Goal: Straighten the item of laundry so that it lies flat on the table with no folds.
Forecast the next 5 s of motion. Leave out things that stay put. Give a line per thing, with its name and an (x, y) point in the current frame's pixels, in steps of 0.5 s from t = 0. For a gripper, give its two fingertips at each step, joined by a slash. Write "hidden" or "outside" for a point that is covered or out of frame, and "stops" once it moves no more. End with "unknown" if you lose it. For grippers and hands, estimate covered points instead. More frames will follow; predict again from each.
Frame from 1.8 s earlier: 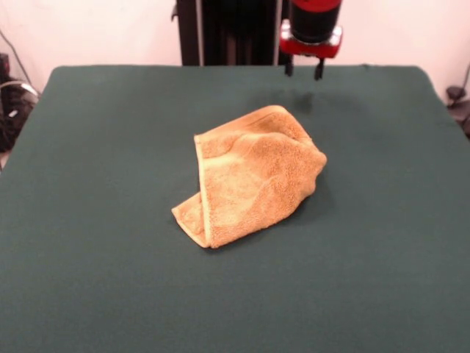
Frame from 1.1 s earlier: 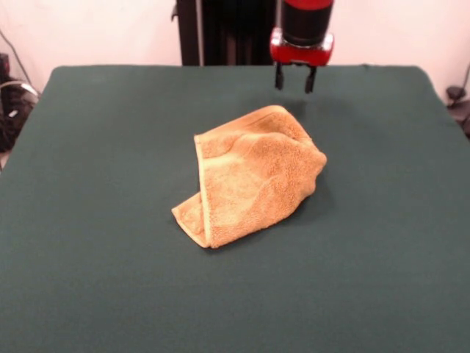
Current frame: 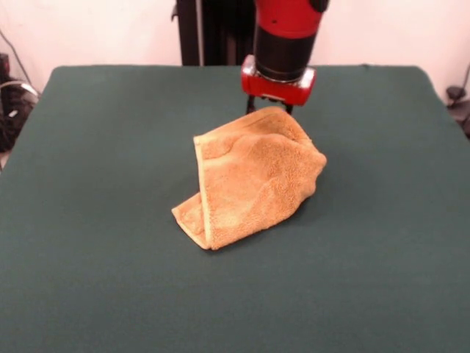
orange towel: (250, 176) (241, 182) stops
gripper: (281, 130)/(257, 124) (246, 141)/(222, 133) (241, 150)/(217, 141) (240, 151)/(217, 142) (237, 146)/(213, 137) (243, 127)/(218, 117) (250, 113)/(223, 102) (247, 106)/(219, 95) (247, 121)/(218, 109) (253, 140)/(224, 128) (262, 160)/(235, 149)

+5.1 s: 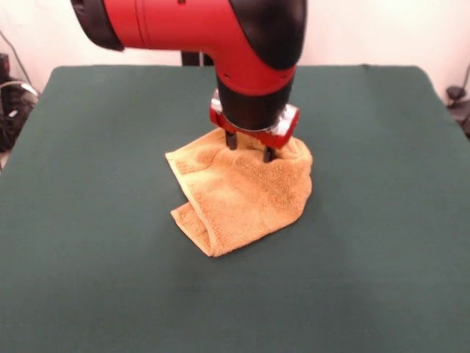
gripper: (269, 164)/(243, 153) (271, 165)/(245, 155) (270, 165)/(244, 155) (270, 165)/(244, 155) (270, 168)/(244, 158) (270, 173)/(243, 163) (269, 177)/(242, 166) (268, 177)/(241, 166) (260, 174)/(241, 167) (249, 172)/(249, 172) (252, 165)/(252, 165)

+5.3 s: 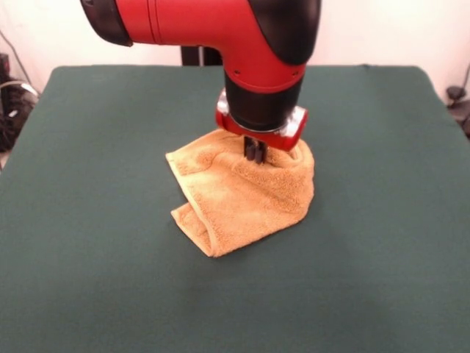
gripper: (255, 161)/(255, 161) (269, 145)/(269, 145) (275, 146)/(275, 146) (289, 163)/(289, 163) (290, 152)/(290, 152) (308, 105)/(308, 105) (304, 92)/(304, 92) (292, 112)/(292, 112) (272, 152)/(272, 152) (268, 159)/(268, 159) (268, 160)/(268, 160)

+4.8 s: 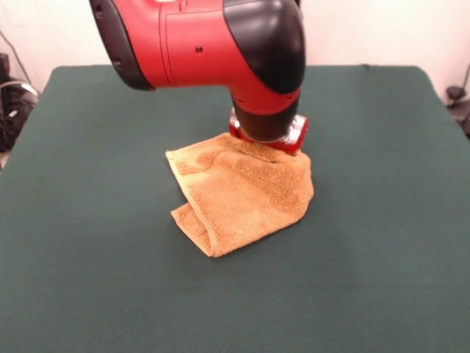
gripper: (268, 159)/(268, 159) (268, 160)/(268, 160) (268, 160)/(268, 160) (266, 158)/(266, 158) (262, 152)/(262, 152) (259, 147)/(259, 147) (259, 148)/(259, 148) (258, 151)/(258, 151) (264, 155)/(252, 151) (271, 158)/(245, 148) (271, 158)/(245, 148)

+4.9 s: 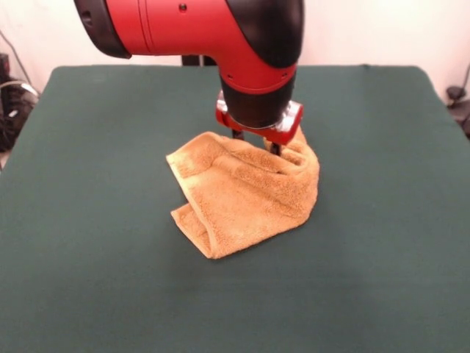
orange towel: (243, 189) (243, 189) (242, 188) (245, 186) (250, 184) stops
gripper: (271, 158)/(244, 148) (269, 157)/(243, 148) (271, 152)/(244, 143) (290, 125)/(260, 116) (295, 128)/(264, 118) (316, 166)/(285, 157) (370, 202)/(337, 193) (367, 188)/(337, 180) (326, 135)/(295, 126) (325, 126)/(293, 117) (363, 126)/(329, 119)

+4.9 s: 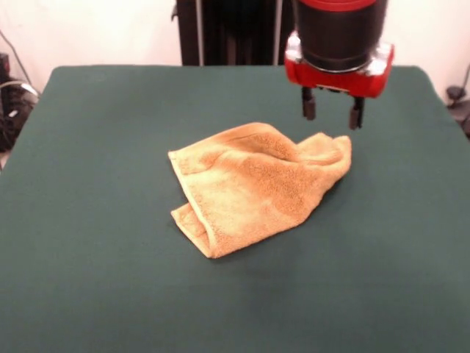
gripper: (355, 127)/(321, 119) (374, 125)/(341, 119) (366, 127)/(335, 121) (360, 140)/(329, 134) (339, 163)/(311, 156) (325, 172)/(299, 164) (312, 168)/(312, 168) (312, 168)/(312, 168) (312, 167)/(312, 167) (312, 162)/(312, 162) (311, 158)/(311, 158)

